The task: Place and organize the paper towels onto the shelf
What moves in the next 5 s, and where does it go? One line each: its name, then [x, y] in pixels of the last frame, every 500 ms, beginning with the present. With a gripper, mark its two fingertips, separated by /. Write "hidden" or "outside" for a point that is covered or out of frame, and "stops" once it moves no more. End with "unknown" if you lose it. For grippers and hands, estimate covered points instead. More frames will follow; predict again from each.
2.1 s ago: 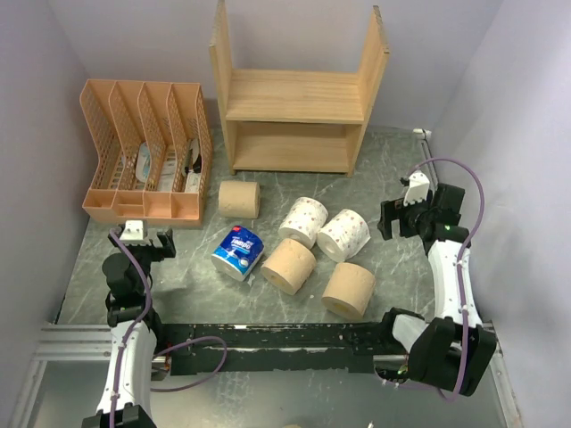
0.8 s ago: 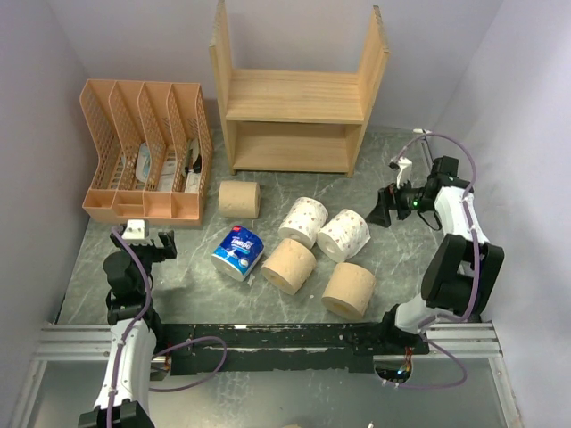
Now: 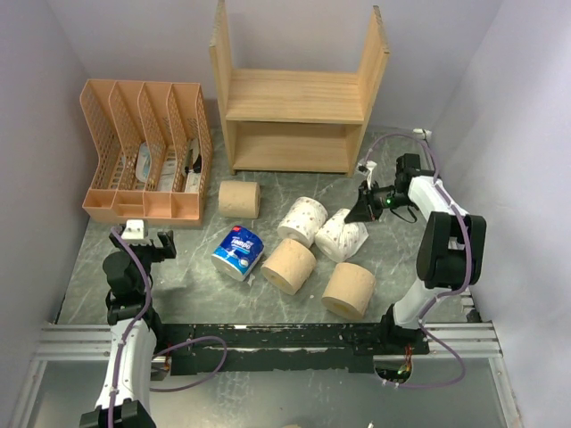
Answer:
white patterned paper roll: [341, 235] [336, 227] [333, 180] [326, 156] [331, 151] stops
robot's right gripper: [347, 218]/[347, 217] [333, 213]/[333, 211] [332, 177]/[333, 173] [313, 150]/[314, 147] [319, 149]/[320, 146] [325, 143]/[329, 135] [327, 150]/[344, 123] [324, 189]/[336, 170] [315, 213]/[326, 195] [310, 207]/[312, 202] [314, 193]/[314, 193]

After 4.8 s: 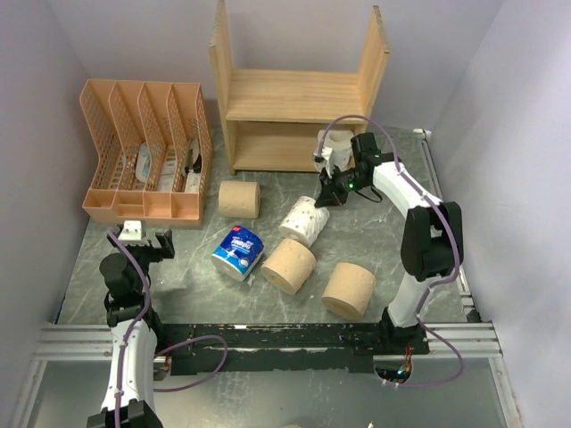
white patterned paper roll: [304, 221] [312, 219] [318, 216] [315, 217] [312, 227] [310, 233] [310, 232] [310, 232] [310, 232] [310, 230] [304, 188]
robot's right gripper: [315, 204]/[315, 204] [313, 179]/[313, 179] [311, 197]/[311, 196] [300, 212]/[306, 198] [302, 233]/[306, 220] [307, 232]/[312, 215] [315, 254]/[318, 234] [314, 255]/[317, 225] [311, 238]/[312, 230] [311, 231]/[311, 230] [304, 193]/[304, 191]

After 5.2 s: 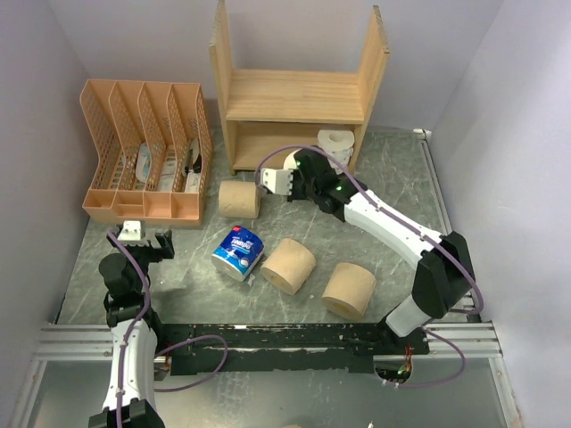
white patterned paper roll: [302, 174] [300, 149] [297, 147] [294, 144] stops
blue wrapped paper roll: [237, 252] [237, 252] [237, 252] [237, 252] [237, 252] [237, 252] [237, 252] [237, 252] [237, 254] [239, 245] [253, 211]
robot's right gripper: [304, 179]/[304, 177] [300, 156]/[300, 154] [301, 148]/[301, 146] [302, 145]/[304, 136] [303, 169]/[314, 139] [276, 223]/[284, 198] [252, 240]/[260, 223] [248, 247]/[256, 230] [243, 250]/[247, 237] [246, 248]/[246, 247] [264, 210]/[263, 206]

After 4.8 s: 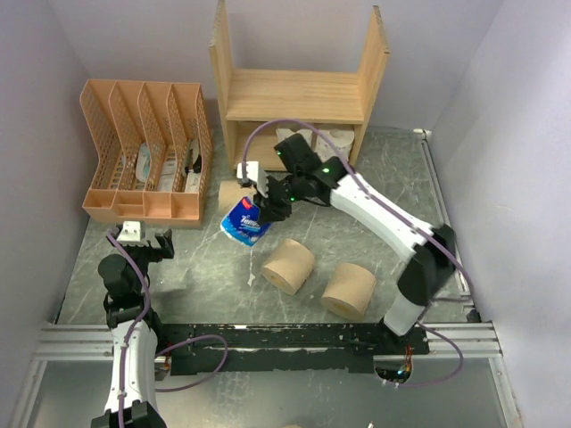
blue wrapped paper roll: [246, 221] [270, 188] [266, 154] [257, 149] [255, 146] stops
brown paper roll: [239, 199] [239, 199] [238, 187] [239, 193] stops
robot's right gripper: [258, 219]/[258, 216] [276, 191]/[275, 187] [262, 159]/[262, 155] [254, 156]/[254, 152] [255, 152]/[255, 144] [254, 153]/[254, 133] [264, 180]/[262, 158] [288, 229]/[294, 200] [304, 252]/[313, 239] [299, 249]/[306, 240] [292, 252]/[296, 247]

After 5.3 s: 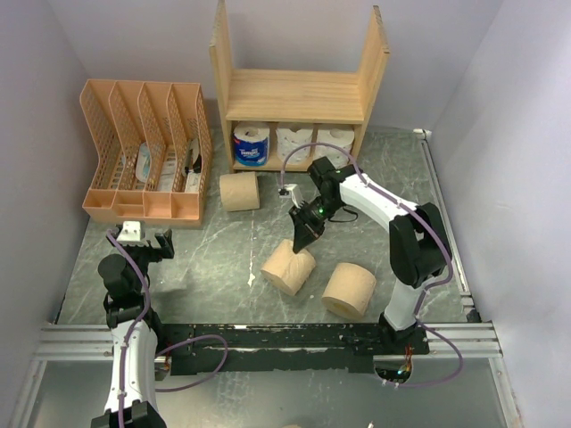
brown paper roll: [288, 267] [297, 246] [309, 190] [327, 124] [335, 86] [337, 79] stops
brown paper roll: [349, 291] [349, 291] [349, 291] [349, 291] [349, 291] [349, 291] [349, 291] [349, 291] [349, 291] [349, 291] [346, 257]
robot's right gripper: [294, 250]/[294, 250] [292, 247]/[292, 247] [312, 188]/[312, 188] [328, 121]/[328, 121] [333, 91]/[333, 90] [337, 85]/[337, 85] [336, 99]/[349, 72] [320, 152]/[337, 117] [349, 275]/[356, 250] [353, 288]/[355, 270] [355, 266]/[355, 264]

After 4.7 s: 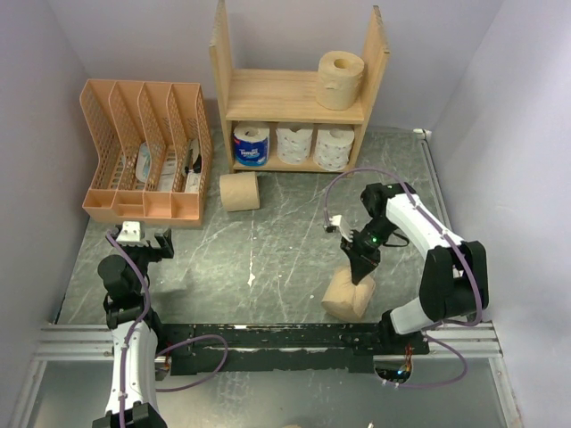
brown paper roll: [348, 293] [345, 230] [338, 117] [308, 87] [302, 80] [294, 80] stops
robot's right gripper: [354, 279]/[354, 278] [354, 227]/[354, 225] [350, 115]/[352, 112] [302, 92]/[302, 89] [297, 88]/[298, 86] [289, 104]/[297, 70] [273, 109]/[293, 72] [279, 219]/[294, 201] [259, 193]/[274, 181] [245, 188]/[259, 179] [243, 186]/[258, 181]

